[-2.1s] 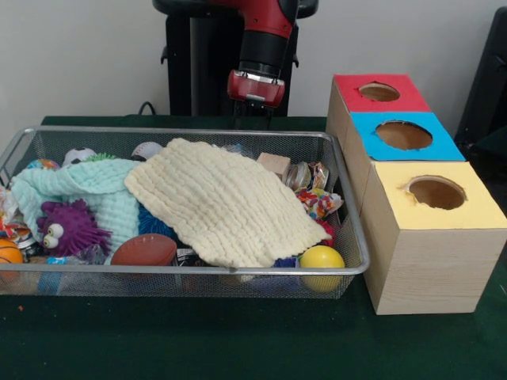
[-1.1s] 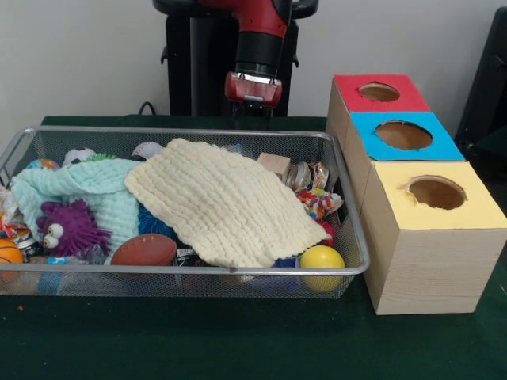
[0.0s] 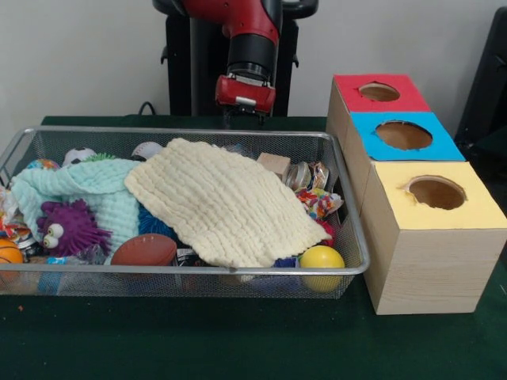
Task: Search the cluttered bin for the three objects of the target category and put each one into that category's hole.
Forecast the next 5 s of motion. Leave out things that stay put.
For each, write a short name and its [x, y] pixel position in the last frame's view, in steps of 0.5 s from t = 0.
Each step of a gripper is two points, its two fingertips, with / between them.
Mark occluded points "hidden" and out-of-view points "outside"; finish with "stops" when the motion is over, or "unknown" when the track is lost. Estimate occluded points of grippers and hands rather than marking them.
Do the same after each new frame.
crushed clear plastic bottle: [234, 157] [234, 157] [234, 157] [236, 157] [236, 158] [236, 158] [237, 158] [238, 157] [238, 155] [240, 151] [243, 148]
gripper: [250, 147]/[228, 142] [247, 149]/[225, 144] [246, 151]/[224, 146] [241, 151]/[228, 148] [234, 149]/[234, 149] [234, 150]/[234, 149] [233, 149]/[233, 149] [234, 148]/[234, 147] [235, 146]/[235, 146] [241, 138]/[241, 138] [245, 130]/[245, 130]

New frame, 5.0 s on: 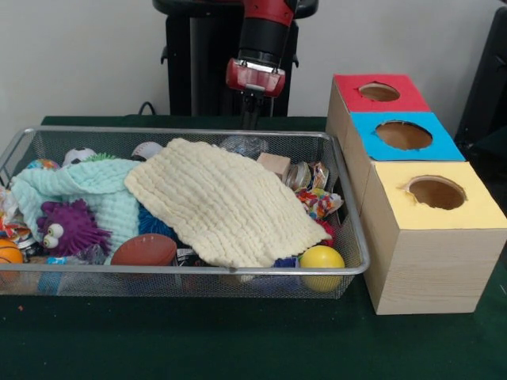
gripper: [245, 130]/[245, 130] [246, 111]/[246, 111] [247, 109]/[247, 109] [246, 116]/[246, 116] [242, 126]/[242, 126] [242, 127]/[242, 127] [240, 128]/[240, 128] [243, 128]/[224, 123] [242, 128]/[223, 124] [240, 129]/[221, 122] [241, 128]/[226, 118]

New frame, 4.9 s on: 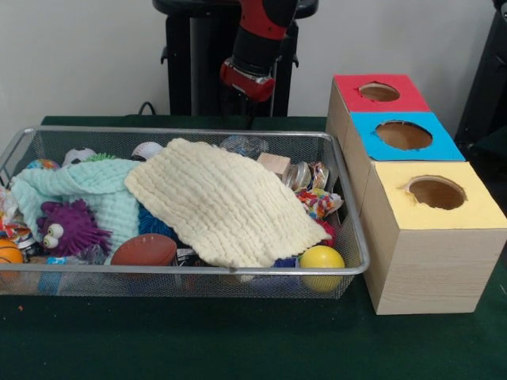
gripper: [240, 128]/[225, 119] [242, 128]/[231, 117] [243, 128]/[235, 118] stops

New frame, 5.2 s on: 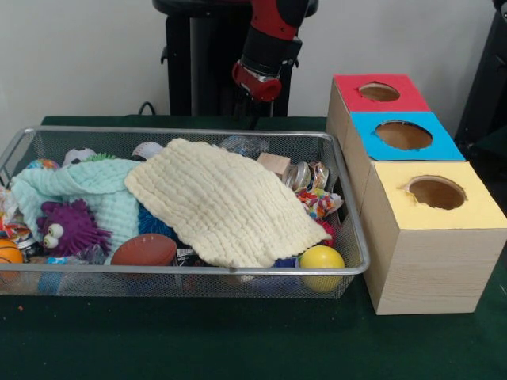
gripper: [245, 129]/[235, 119] [245, 128]/[235, 119] [245, 128]/[235, 119] [245, 128]/[235, 119] [252, 123]/[243, 112] [273, 98]/[264, 87] [281, 91]/[271, 80] [279, 106]/[267, 96] [267, 131]/[254, 124] [257, 141]/[245, 134] [256, 141]/[245, 135]

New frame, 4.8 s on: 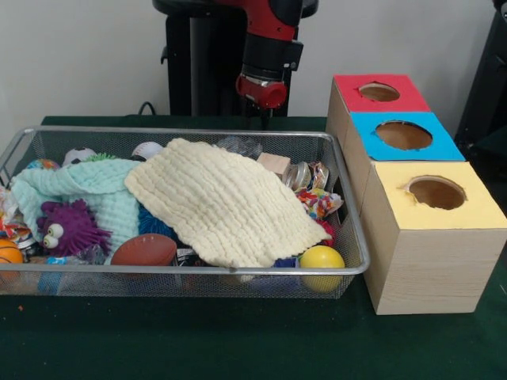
gripper: [256, 141]/[245, 135] [256, 141]/[245, 135] [256, 142]/[245, 135] [256, 142]/[245, 135] [256, 142]/[245, 135] [251, 138]/[247, 135] [248, 136]/[248, 136] [253, 121]/[253, 121] [284, 63]/[284, 63] [280, 66]/[280, 66] [274, 89]/[274, 89]

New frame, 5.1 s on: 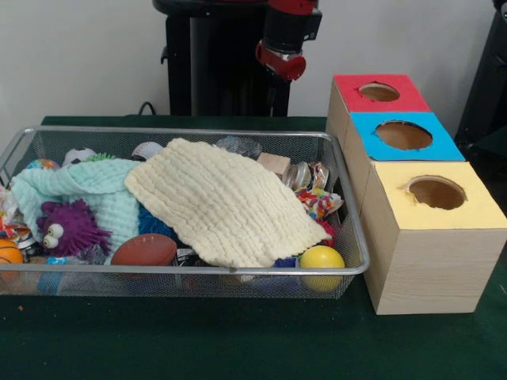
gripper: [270, 102]/[270, 102] [260, 128]/[260, 128] [260, 128]/[260, 128] [260, 128]/[260, 128] [260, 128]/[260, 128] [260, 128]/[260, 128] [260, 128]/[260, 128] [261, 128]/[259, 127] [261, 128]/[259, 127] [260, 128]/[256, 126] [264, 108]/[253, 98]

